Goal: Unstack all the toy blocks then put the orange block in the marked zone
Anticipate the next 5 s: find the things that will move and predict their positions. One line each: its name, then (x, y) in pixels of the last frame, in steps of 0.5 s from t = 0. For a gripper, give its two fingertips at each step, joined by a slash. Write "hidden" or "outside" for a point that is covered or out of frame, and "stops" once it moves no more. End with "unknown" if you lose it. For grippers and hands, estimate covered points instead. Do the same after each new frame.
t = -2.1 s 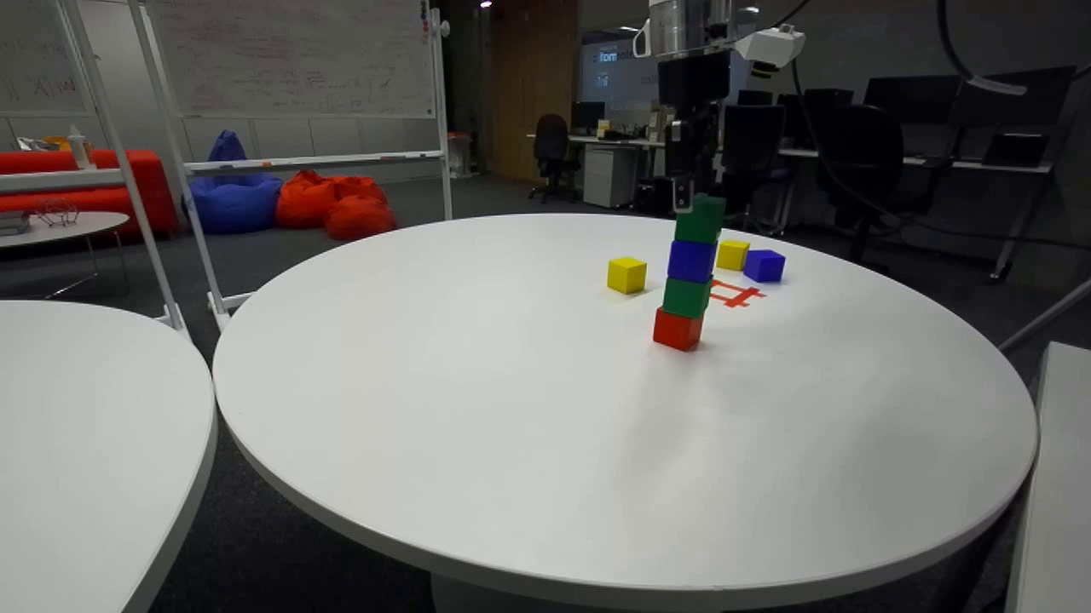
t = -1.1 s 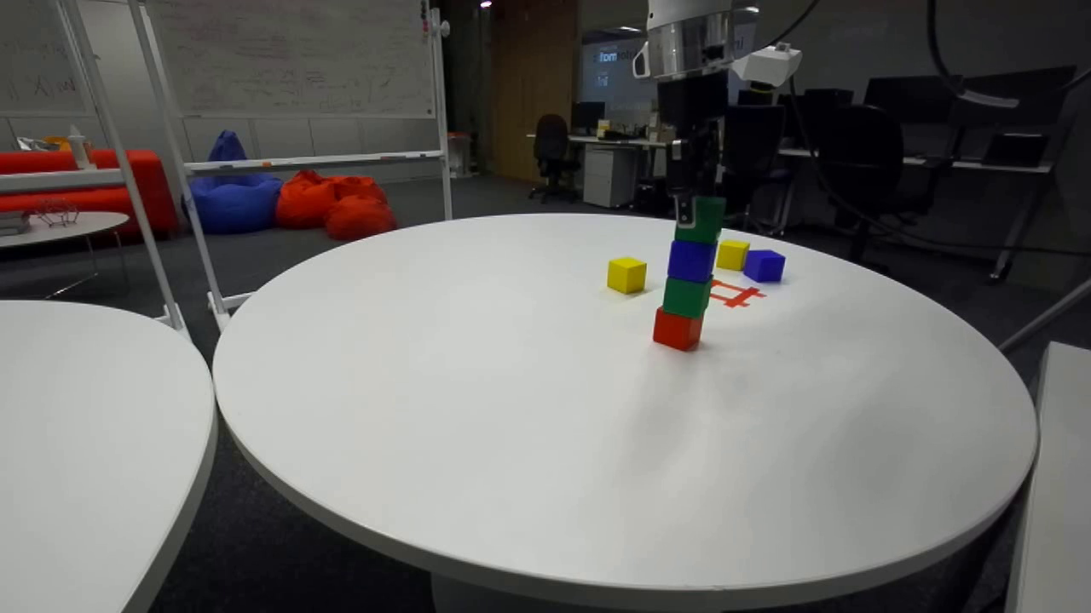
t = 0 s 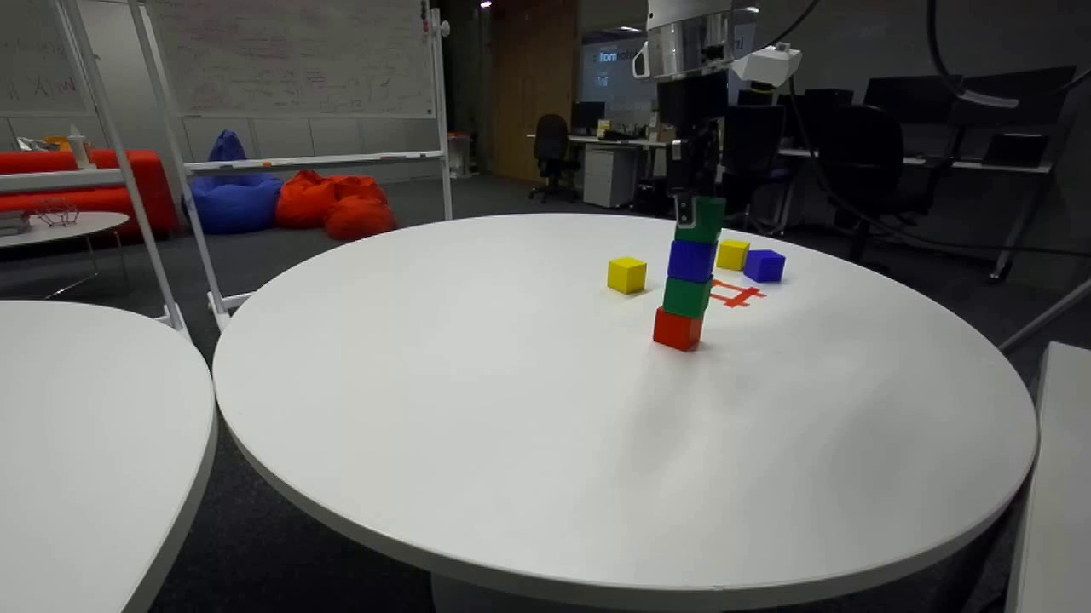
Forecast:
green block: (699, 218) (699, 218) (699, 218) (698, 218) (697, 218) (695, 211) (694, 209) (688, 212) (673, 223) (660, 232) (655, 233)
gripper: (704, 204)/(687, 227) (703, 209)/(688, 229) (704, 204)/(687, 227) (700, 215)/(690, 228) (700, 215)/(690, 228) (698, 206)/(688, 220) (697, 205)/(687, 218) (689, 208)/(680, 222) (673, 219)/(665, 234) (662, 227)/(654, 243) (657, 228)/(648, 244)

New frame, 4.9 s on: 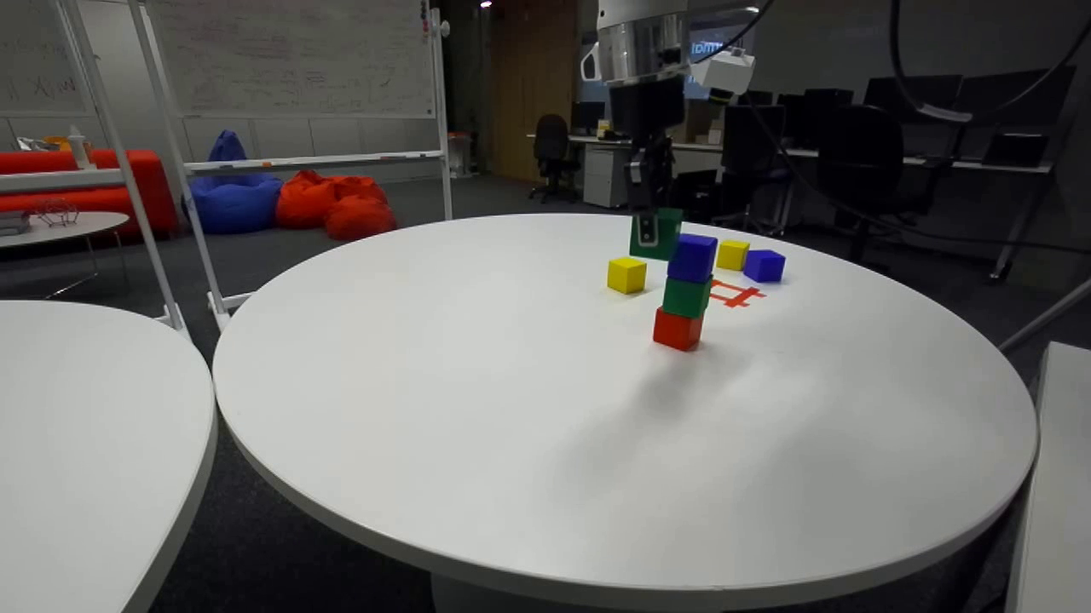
green block: (656, 233) (649, 231) (647, 221) (658, 212) (684, 211) (703, 210) (709, 211) (707, 209) (708, 212) stops
gripper: (657, 228)/(649, 244) (651, 229)/(642, 245) (646, 215)/(636, 230) (661, 208)/(650, 221) (688, 208)/(675, 220) (708, 207)/(694, 219) (714, 208)/(701, 219) (712, 206)/(698, 216) (713, 211)/(699, 218) stops

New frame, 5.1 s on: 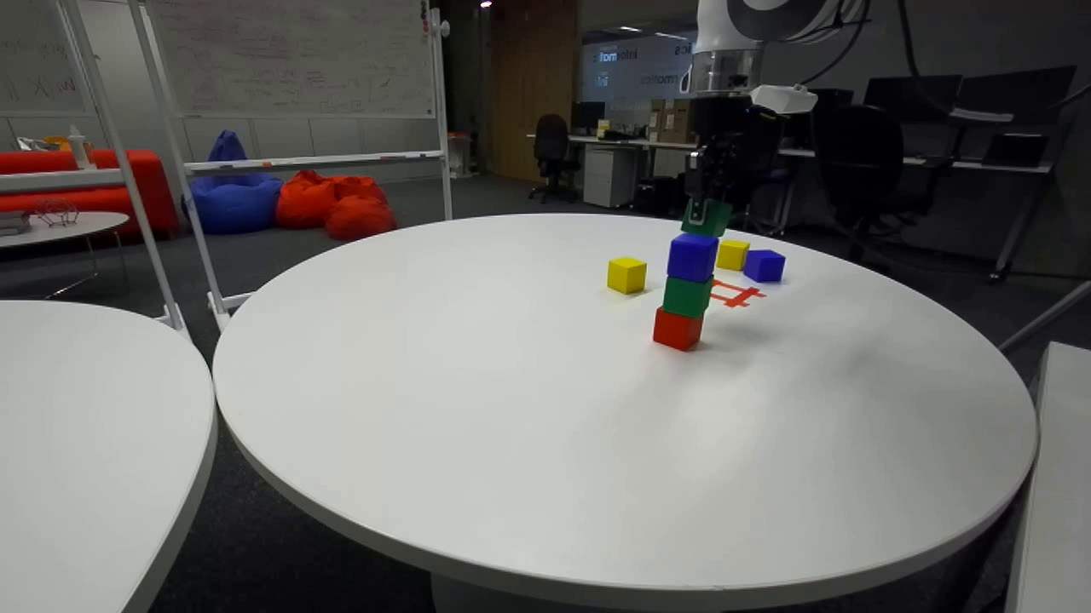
green block: (706, 218) (706, 218) (716, 217) (727, 216) (736, 215) (736, 215) (735, 219) (733, 219) (723, 208) (708, 192) (702, 191)
gripper: (712, 217)/(698, 224) (712, 217)/(698, 224) (719, 219)/(705, 225) (739, 215)/(723, 221) (744, 214)/(727, 219) (744, 214)/(727, 220) (743, 220)/(727, 225) (742, 220)/(726, 226) (732, 208)/(715, 213) (715, 189)/(698, 193) (713, 189)/(696, 193)

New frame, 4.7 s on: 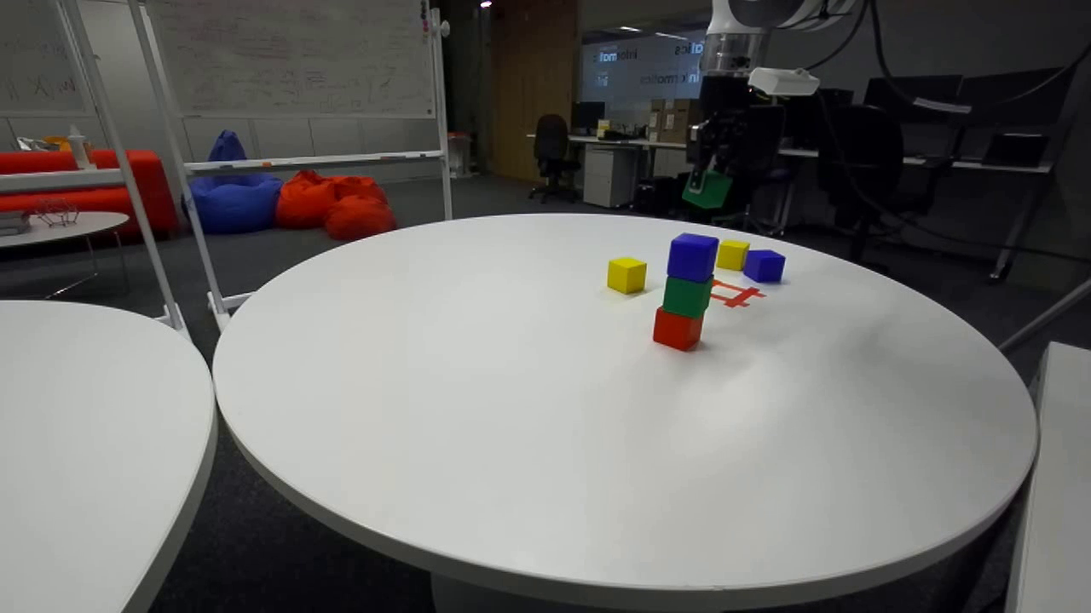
green block: (706, 191) (699, 191) (691, 187) (682, 184) (673, 180) (670, 201) (667, 222) (662, 228) stops
gripper: (714, 188)/(698, 193) (709, 190)/(692, 194) (697, 183)/(680, 187) (684, 170)/(667, 174) (682, 180)/(665, 184) (679, 207)/(663, 212) (676, 223)/(660, 228) (670, 228)/(654, 233) stops

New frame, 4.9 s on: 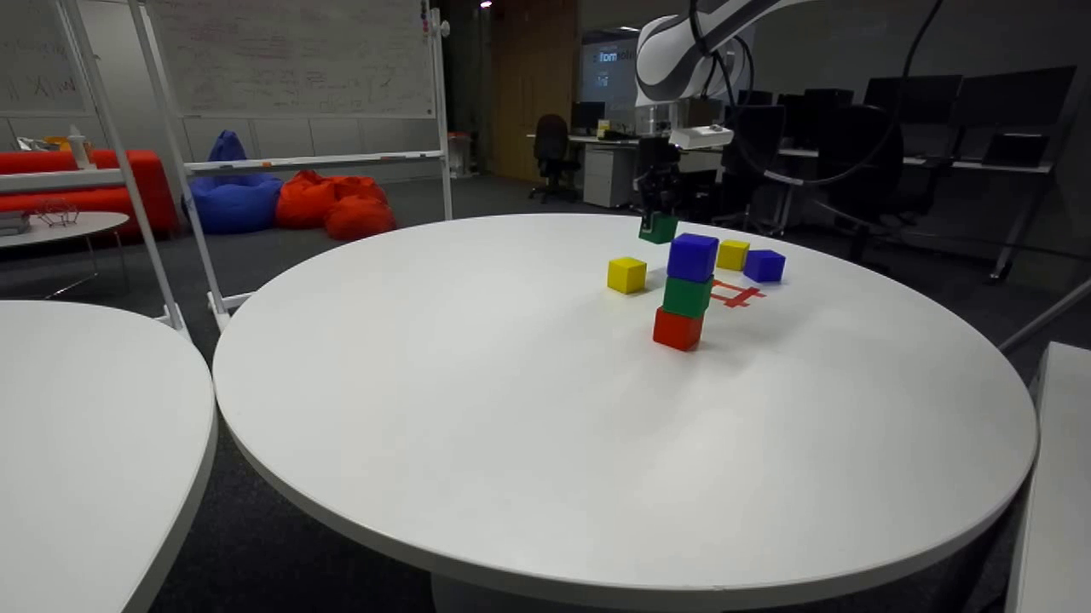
green block: (658, 228) (663, 244) (664, 248) (664, 252) stops
gripper: (667, 227)/(651, 232) (674, 243)/(657, 249) (675, 248)/(659, 253) (675, 250)/(659, 256) (672, 251)/(656, 257) (670, 251)/(654, 256) (675, 243)/(647, 252) stops

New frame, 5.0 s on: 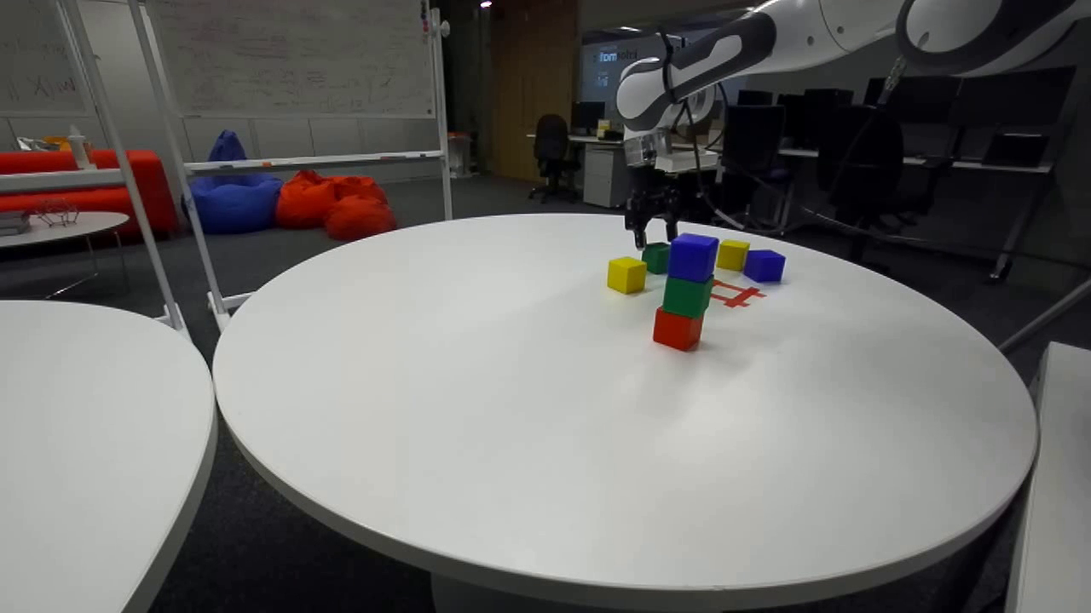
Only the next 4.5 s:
gripper: (673, 242)/(646, 251) (672, 242)/(645, 251) (653, 228)/(626, 237) (652, 214)/(624, 223) (664, 207)/(636, 216) (671, 210)/(644, 219) (667, 211)/(640, 220) (666, 207)/(638, 217) (678, 207)/(650, 217) (677, 207)/(650, 217)

